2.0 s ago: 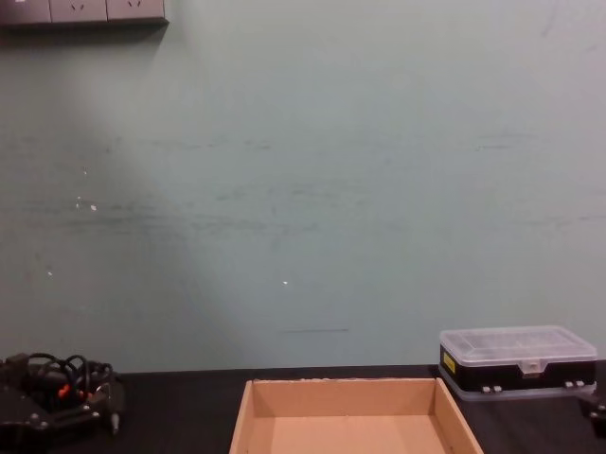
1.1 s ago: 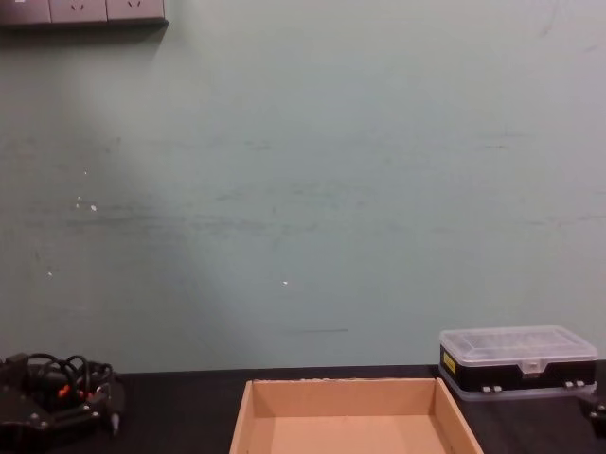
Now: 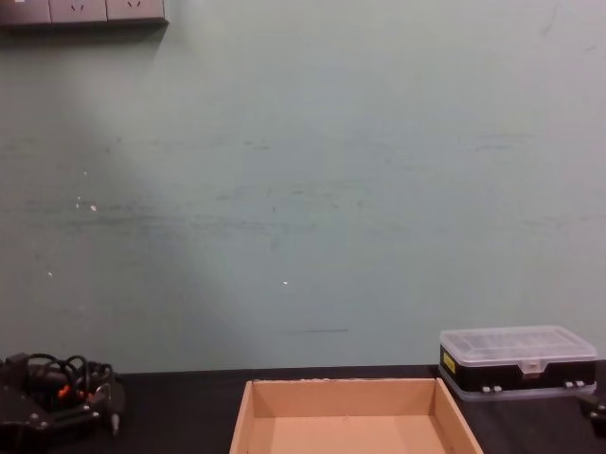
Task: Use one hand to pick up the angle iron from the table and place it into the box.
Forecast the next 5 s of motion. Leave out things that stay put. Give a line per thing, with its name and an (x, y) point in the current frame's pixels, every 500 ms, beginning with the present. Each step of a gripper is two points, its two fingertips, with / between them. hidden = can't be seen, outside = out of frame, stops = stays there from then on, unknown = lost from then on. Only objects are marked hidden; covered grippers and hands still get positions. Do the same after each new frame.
robot's right gripper: (586, 405)/outside (586, 405)/outside (586, 405)/outside (588, 396)/outside (578, 344)/outside (549, 378)/(589, 321) outside/(548, 430) outside outside outside outside

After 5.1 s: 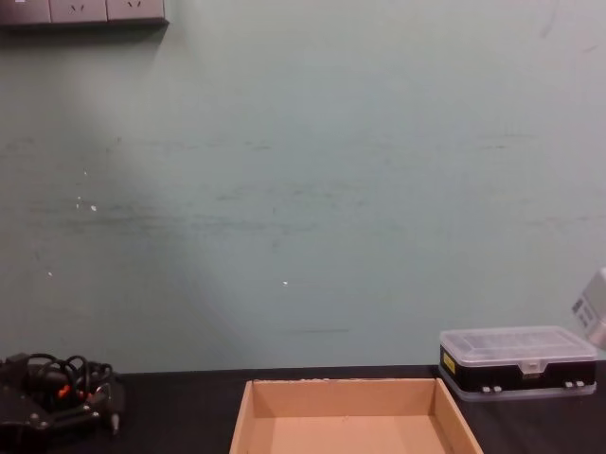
silver angle iron bracket: hidden hidden hidden (479, 312) (456, 283) (423, 335) (406, 369) (399, 393) (399, 425) (400, 429) (401, 433)
robot's right gripper: outside outside outside (472, 308)/(476, 303) (445, 282)/(451, 278) (413, 333)/(418, 329) (394, 367)/(400, 363) (387, 385)/(392, 380) (384, 402)/(395, 392) (371, 402)/(405, 375) (379, 348)/(430, 315)

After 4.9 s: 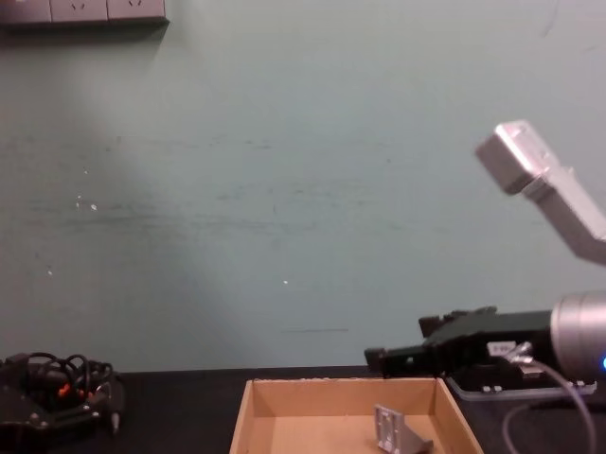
robot's right gripper: (372, 360)/(423, 327) (419, 311)/(469, 275) (490, 396)/(521, 338) outside outside outside outside outside outside outside outside

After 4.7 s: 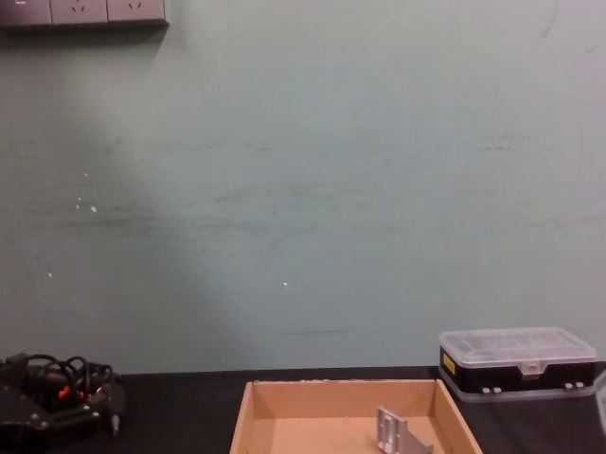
silver angle iron bracket: hidden (585, 448) (499, 387) (409, 334) (383, 371) (358, 409) (366, 426) (381, 438) (396, 451) stops
robot's right gripper: outside outside (442, 363)/(463, 325) (393, 346)/(414, 317) (345, 385)/(365, 355) (346, 425)/(364, 392) (367, 449)/(384, 416) outside/(396, 424) outside/(401, 425) (379, 425)/(418, 368) (402, 380)/(446, 319)

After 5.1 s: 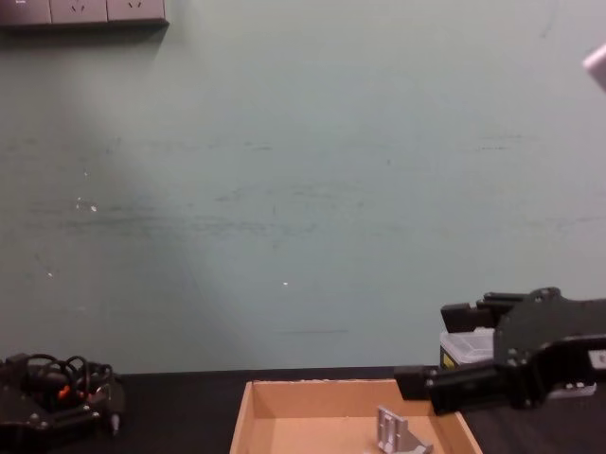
robot's right gripper: (405, 390)/(448, 325) outside/(416, 449) outside outside outside outside outside outside outside outside outside

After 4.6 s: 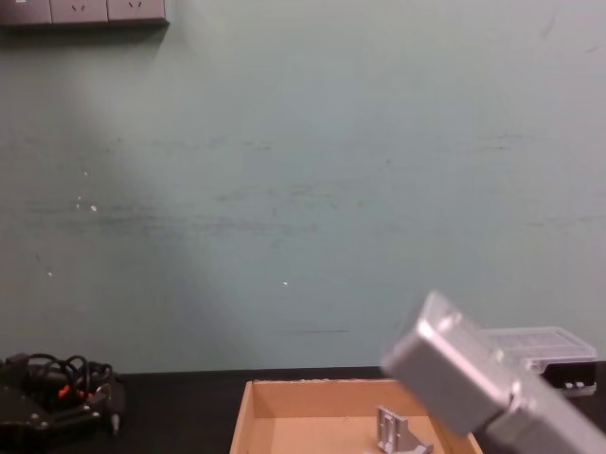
silver angle iron bracket: hidden hidden hidden (326, 380) (316, 400) (311, 421) (319, 442) stops
robot's right gripper: outside (357, 419)/(362, 411) (384, 366)/(388, 360) (334, 378)/(338, 373) (324, 402)/(328, 397) (326, 417)/(330, 411) (322, 430)/(337, 409) (317, 400)/(352, 355) (409, 340)/(463, 296) (540, 381)/(603, 342) (557, 404)/outside

